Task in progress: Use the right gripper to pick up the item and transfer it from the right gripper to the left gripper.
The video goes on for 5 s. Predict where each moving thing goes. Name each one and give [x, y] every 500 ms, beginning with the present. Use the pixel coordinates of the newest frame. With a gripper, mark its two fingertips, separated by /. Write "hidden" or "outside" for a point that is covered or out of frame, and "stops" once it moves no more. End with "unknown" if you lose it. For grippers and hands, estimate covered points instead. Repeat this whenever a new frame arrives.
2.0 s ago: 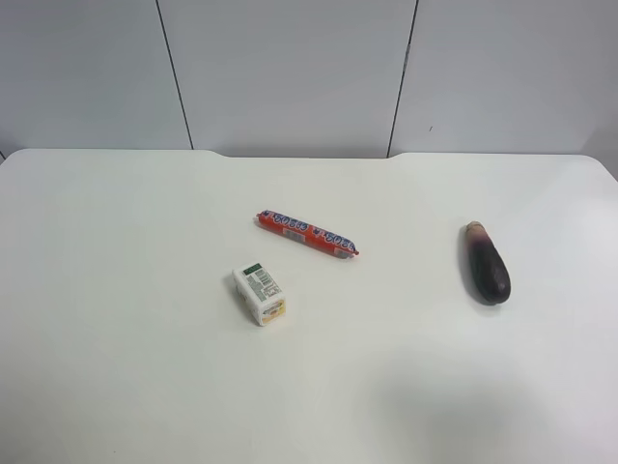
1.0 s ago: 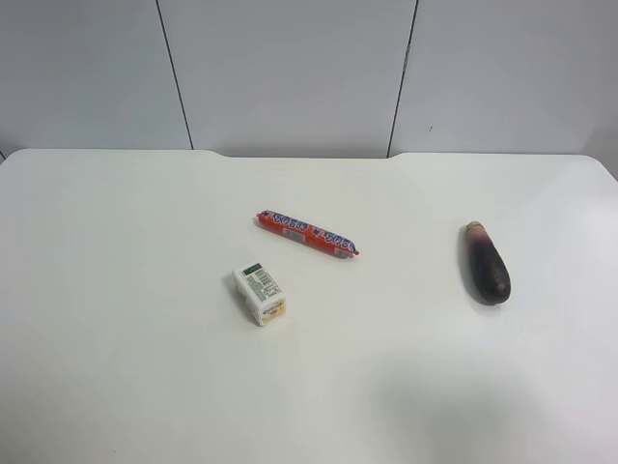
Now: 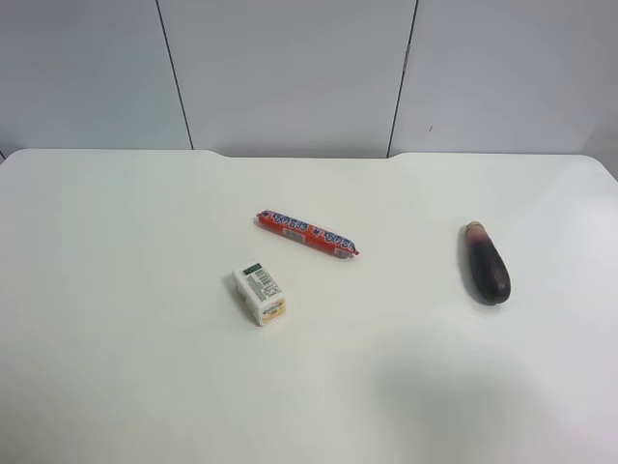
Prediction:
purple eggplant: [488, 265] [488, 265] [488, 265] [488, 265] [488, 265] [489, 265] [491, 265] [489, 237] [462, 200] [380, 209] [287, 232]
right gripper: outside [558, 244]/[616, 251] [514, 228]/[608, 234] [485, 258]/[568, 263] [468, 280]/[545, 283] [468, 291]/[530, 292] [479, 295]/[517, 293] [475, 269]/[515, 266] [453, 238]/[494, 230] [383, 257]/[419, 240] [301, 287]/[340, 261]

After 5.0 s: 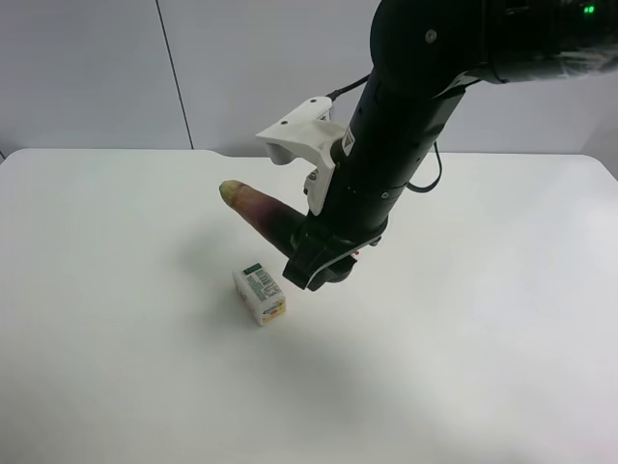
purple eggplant: [287, 232] [277, 251] [267, 274] [252, 293] [253, 299] [250, 301] [234, 301] [221, 298] [211, 293] [211, 292] [214, 285]
left gripper: outside outside [15, 371]/[0, 242] [30, 361]/[0, 232] [59, 352]/[54, 225] [105, 360]/[118, 231] [137, 356]/[158, 225] [157, 366]/[183, 232] [179, 344]/[195, 238] [199, 318]/[221, 256] [201, 309]/[223, 252]
right gripper: [301, 287]/[340, 261] [299, 307]/[334, 276] [299, 335]/[329, 299] [290, 361]/[321, 319] [293, 367]/[323, 324] [292, 369]/[322, 326] [277, 373]/[308, 329] [261, 375]/[295, 329] [250, 369]/[287, 325] [250, 367]/[287, 324] [236, 384]/[283, 303]

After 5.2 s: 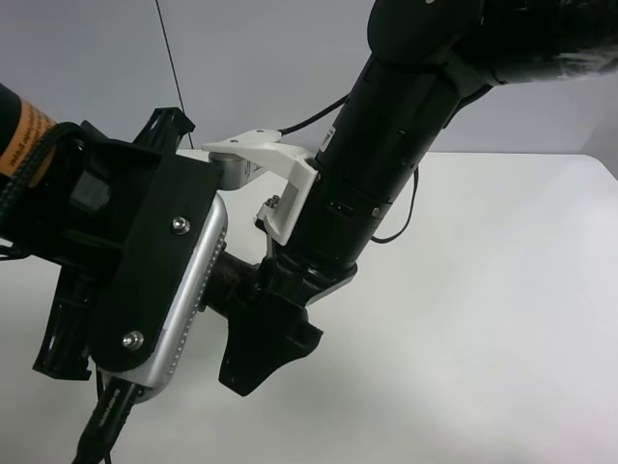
purple eggplant: [214, 283] [214, 283] [214, 283] [215, 283] [216, 283] [218, 282] [220, 280] [221, 279] [220, 270] [200, 234] [149, 203]
left gripper: [202, 306]/[223, 250] [203, 306]/[224, 248] [204, 306]/[225, 247] [204, 306]/[225, 247] [205, 306]/[225, 247] [206, 305]/[227, 245] [209, 303]/[229, 242] [210, 302]/[231, 241] [211, 294]/[226, 237] [197, 257]/[194, 213] [156, 221]/[140, 182]
right gripper: [232, 390]/[282, 296] [292, 382]/[335, 285] [365, 318]/[404, 223] [444, 304]/[491, 197] outside outside outside outside outside outside outside

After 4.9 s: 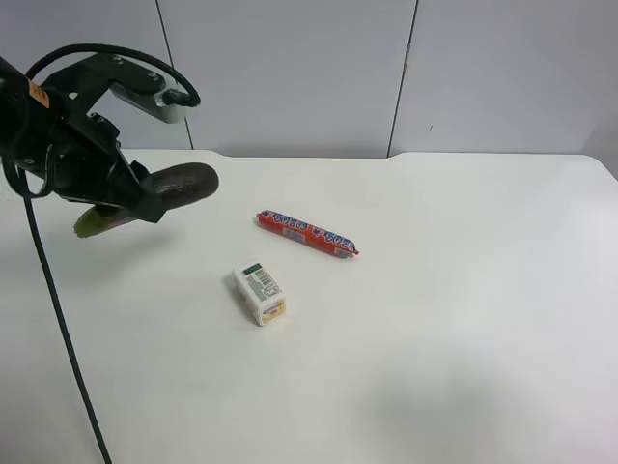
purple eggplant: [151, 197] [145, 220] [153, 249] [156, 253] [155, 258] stops
left gripper: [157, 218]/[142, 176] [153, 230]/[133, 202] [163, 259]/[140, 234] [168, 249]/[136, 223] [174, 223]/[118, 193] [111, 213]/[43, 180] outside outside outside outside outside

